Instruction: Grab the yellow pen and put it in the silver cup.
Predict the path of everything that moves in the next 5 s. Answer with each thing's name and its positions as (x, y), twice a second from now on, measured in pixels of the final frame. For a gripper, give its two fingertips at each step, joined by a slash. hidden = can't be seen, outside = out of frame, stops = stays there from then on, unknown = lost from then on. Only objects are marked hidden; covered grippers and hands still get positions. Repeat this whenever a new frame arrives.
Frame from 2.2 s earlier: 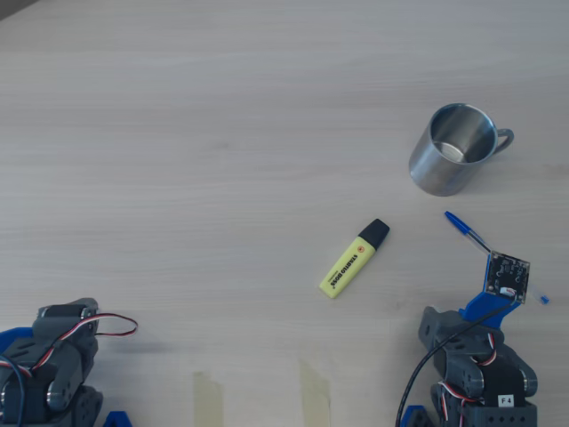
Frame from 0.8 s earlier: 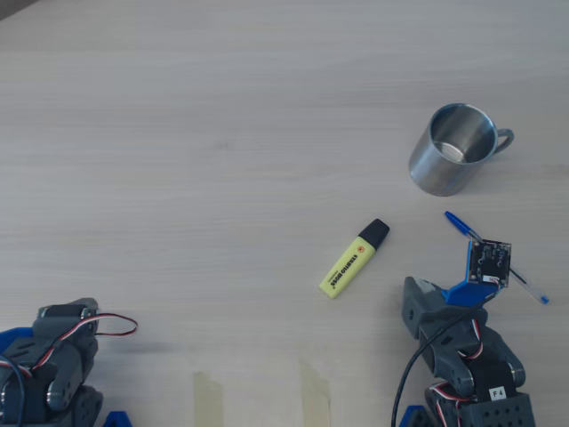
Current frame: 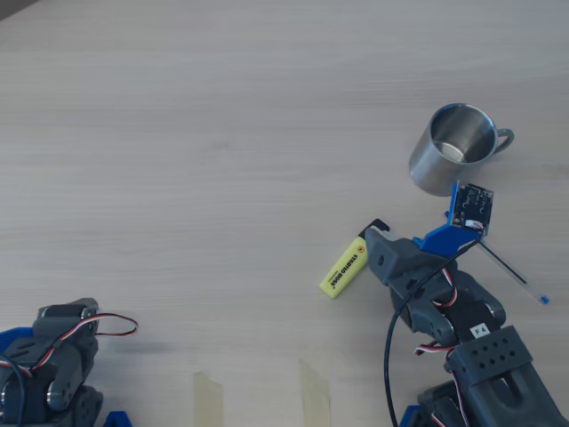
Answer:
gripper: (369, 227)/(373, 224) (370, 230)/(386, 220) (358, 218)/(372, 208) (366, 218)/(379, 209) (368, 219)/(381, 211) (351, 221)/(380, 202) (349, 232)/(379, 212) (350, 238)/(380, 218) (351, 242)/(381, 222) (348, 243)/(378, 223) (335, 245)/(365, 225)

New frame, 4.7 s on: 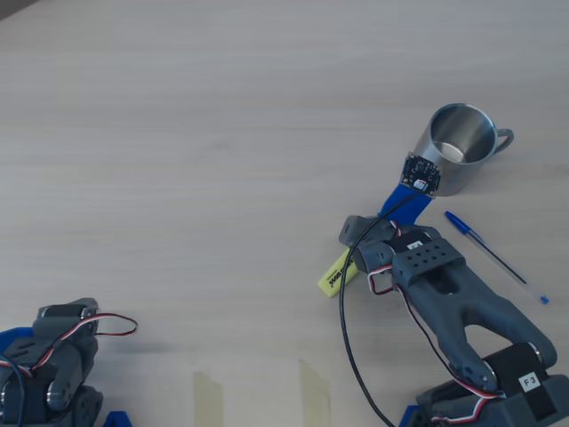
gripper: (346, 243)/(376, 223) (335, 245)/(365, 225) (342, 250)/(372, 231) (345, 249)/(376, 231) (349, 249)/(379, 232) (349, 250)/(380, 232) (349, 249)/(380, 232) (349, 250)/(380, 232) (349, 250)/(380, 232) (352, 251)/(376, 237) (353, 252)/(366, 245)

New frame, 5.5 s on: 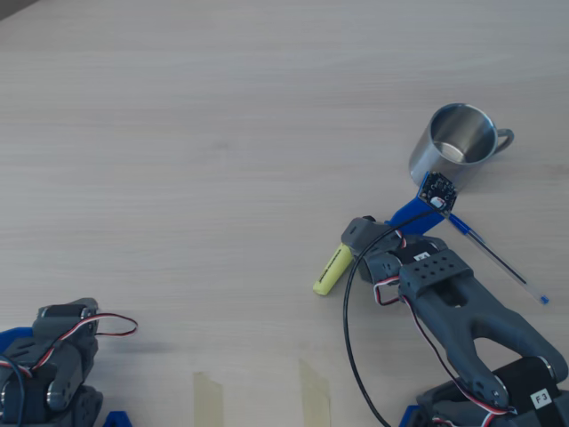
yellow highlighter with black cap: (345, 255) (345, 255) (348, 259) (350, 262) (346, 259) (332, 240) (315, 204) (326, 167) (353, 131) (407, 99) (461, 85)
gripper: (351, 252)/(358, 249) (351, 252)/(357, 249) (353, 252)/(360, 249) (354, 247)/(360, 244) (350, 236)/(356, 233) (334, 217)/(341, 213) (315, 180)/(322, 176) (308, 135)/(315, 129) (340, 111)/(347, 105) (404, 76)/(413, 71) (471, 67)/(480, 63)

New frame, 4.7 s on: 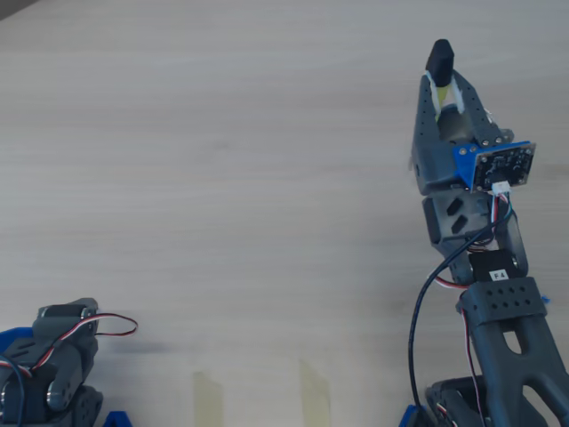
yellow highlighter with black cap: (436, 87) (477, 83) (482, 84) (481, 92) (479, 101) (470, 112) (465, 117) (463, 120) (461, 124) (460, 128) (462, 132)
gripper: (438, 70)/(446, 66) (480, 67)/(489, 63) (486, 64)/(494, 61) (492, 74)/(502, 72) (488, 81)/(497, 79) (476, 94)/(485, 92) (473, 97)/(481, 95) (466, 106)/(474, 105) (466, 108)/(473, 106) (461, 113)/(469, 111) (458, 109)/(475, 105)

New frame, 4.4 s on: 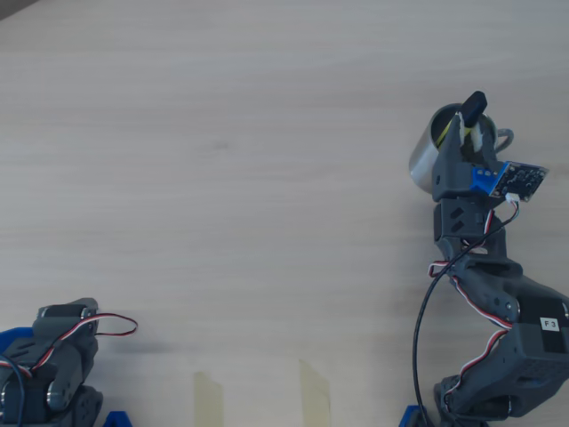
yellow highlighter with black cap: (460, 127) (462, 131) (464, 135) stops
gripper: (463, 112)/(471, 110) (459, 110)/(468, 108) (452, 105)/(507, 88) (449, 108)/(517, 85) (448, 95)/(521, 73) (452, 139)/(529, 120) (455, 179)/(530, 157) (441, 232)/(504, 198) (427, 298)/(469, 262) (426, 311)/(439, 300) (430, 312)/(430, 312)

